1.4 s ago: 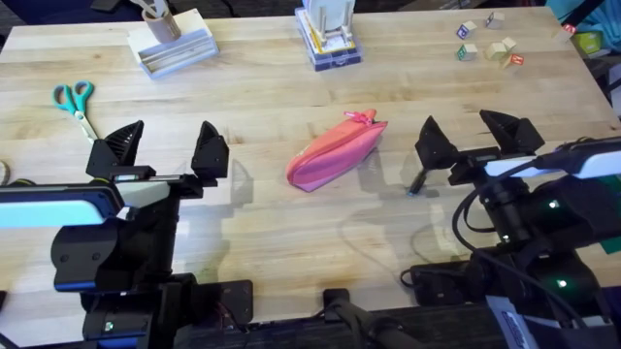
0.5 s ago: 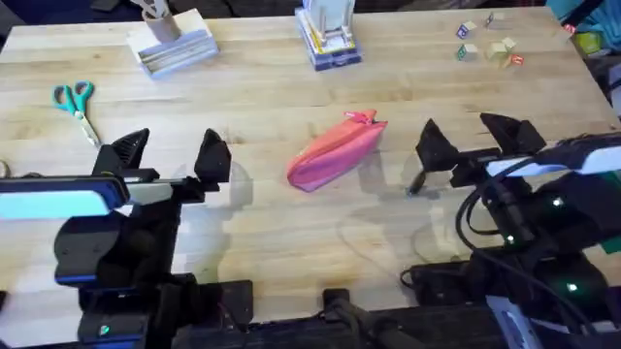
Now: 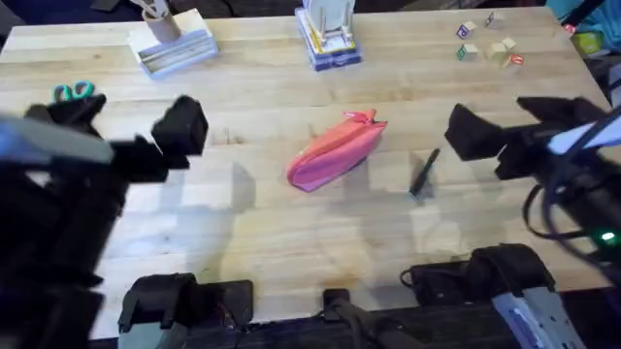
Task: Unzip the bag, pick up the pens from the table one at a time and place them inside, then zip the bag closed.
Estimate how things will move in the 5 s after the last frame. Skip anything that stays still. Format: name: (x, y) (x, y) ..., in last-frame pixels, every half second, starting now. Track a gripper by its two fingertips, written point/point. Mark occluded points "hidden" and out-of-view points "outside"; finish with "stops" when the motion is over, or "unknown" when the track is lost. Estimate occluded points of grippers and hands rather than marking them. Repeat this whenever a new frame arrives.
robot's left gripper: (101, 90)/(176, 88) (91, 36)/(170, 36) (170, 43)/(232, 80) (219, 83)/(256, 136) (266, 120)/(284, 163) (300, 134)/(310, 173) (309, 146)/(317, 183) (312, 160)/(312, 160) stops
robot's right gripper: (462, 102)/(523, 96) (476, 69)/(543, 63) (475, 71)/(542, 64) (475, 71)/(542, 63) (475, 71)/(542, 63) (475, 71)/(542, 63) (475, 71)/(542, 63) (464, 74)/(528, 65) (396, 96)/(438, 85) (352, 100)/(388, 85) (339, 119)/(370, 107)

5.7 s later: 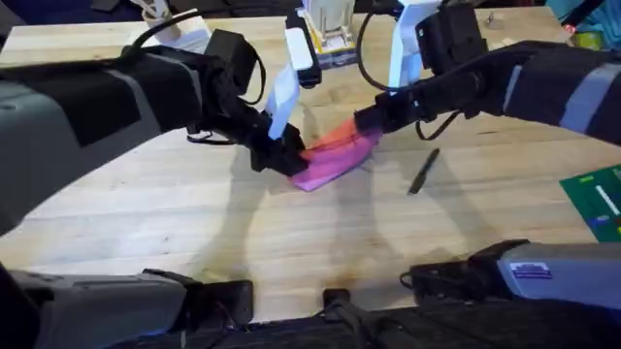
robot's right gripper: (357, 122)/(360, 121) (361, 117)/(361, 117) (346, 104)/(346, 104) (352, 107)/(352, 107) (321, 113)/(321, 113) (325, 118)/(326, 118) (365, 117)/(365, 117) (395, 107)/(395, 107) (368, 122)/(368, 122) (338, 125)/(338, 125) (357, 71)/(397, 82)

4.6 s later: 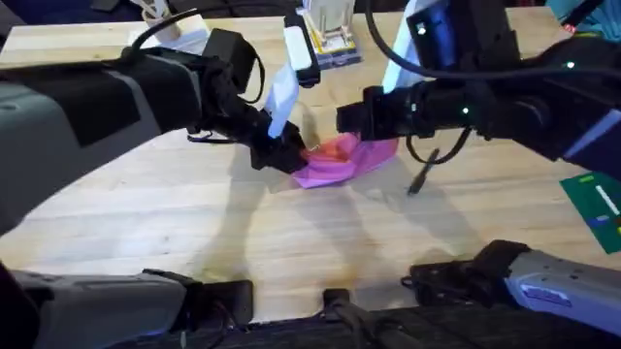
robot's right gripper: (339, 124)/(339, 124) (371, 59)/(411, 74) (386, 106)/(425, 122) (389, 140)/(430, 143) (368, 146)/(406, 144) (374, 144)/(384, 143) (388, 145)/(388, 145) (388, 132)/(388, 132) (345, 140)/(345, 140) (308, 144)/(308, 144) (340, 119)/(380, 113)

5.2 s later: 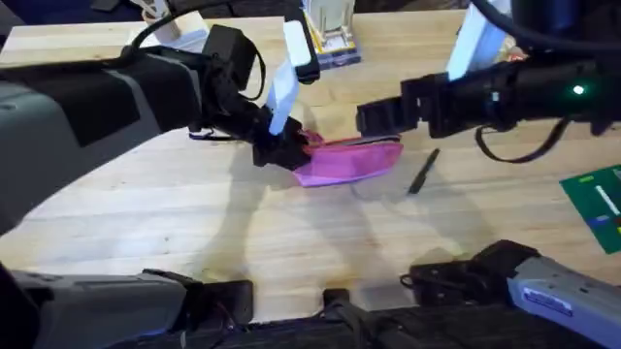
robot's left gripper: (315, 153)/(315, 153) (312, 135)/(320, 173) (296, 110)/(309, 152) (272, 88)/(291, 135) stops
robot's right gripper: (360, 122)/(403, 113) (366, 127)/(408, 106) (365, 124)/(399, 81) (367, 110)/(394, 50) (381, 112)/(381, 112) (361, 137)/(362, 137) (355, 145)/(355, 145) (344, 151)/(344, 151) (341, 162)/(342, 147) (339, 174)/(342, 133) (344, 164)/(351, 115)

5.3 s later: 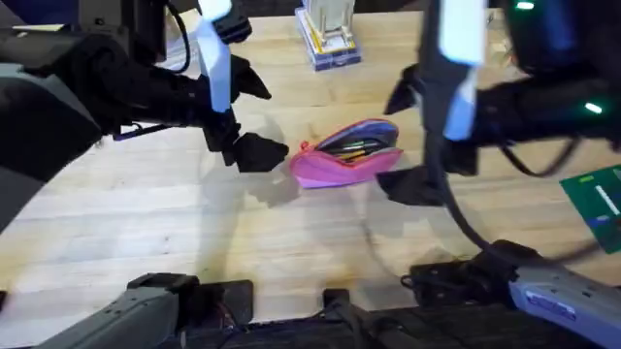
black pen: hidden hidden (424, 171) (424, 171) (424, 171) (424, 171) (426, 165) (429, 159) (437, 111) (414, 69) (369, 76)
robot's right gripper: (376, 174)/(385, 114) (445, 121)/(511, 107) (496, 89)/(557, 118) (475, 101)/(533, 127) (439, 117)/(487, 137) (421, 148)/(461, 170) (438, 161)/(441, 163) (439, 144)/(439, 144) (452, 88)/(452, 88) outside (353, 62)/(353, 62)

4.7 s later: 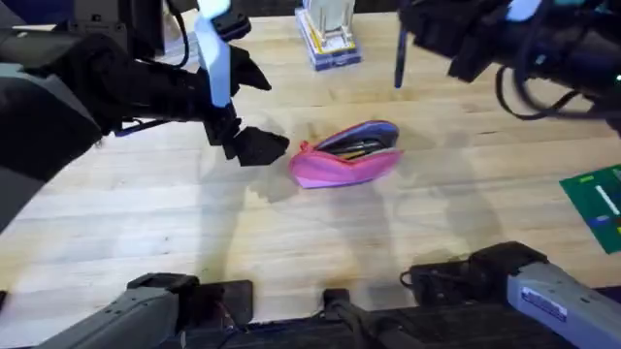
black pen: (402, 52) (347, 92) (351, 115) (348, 141) hidden hidden hidden (347, 151) hidden hidden hidden
robot's left gripper: (272, 85)/(291, 133) (272, 85)/(291, 133) (272, 86)/(291, 133) (272, 85)/(291, 133) (272, 85)/(291, 133) (272, 85)/(291, 133) (272, 85)/(291, 133) (265, 85)/(285, 132) (242, 97)/(260, 144) (250, 113)/(259, 159) (259, 128)/(265, 168)
robot's right gripper: (401, 7)/(401, 7) (342, 90)/(342, 89) (342, 115)/(342, 115) (354, 139)/(354, 139) (349, 155)/(349, 155) (344, 168)/(334, 135) (347, 172)/(334, 128) (343, 158)/(347, 106) (329, 144)/(362, 115) (320, 128)/(359, 121) (306, 144)/(345, 123)

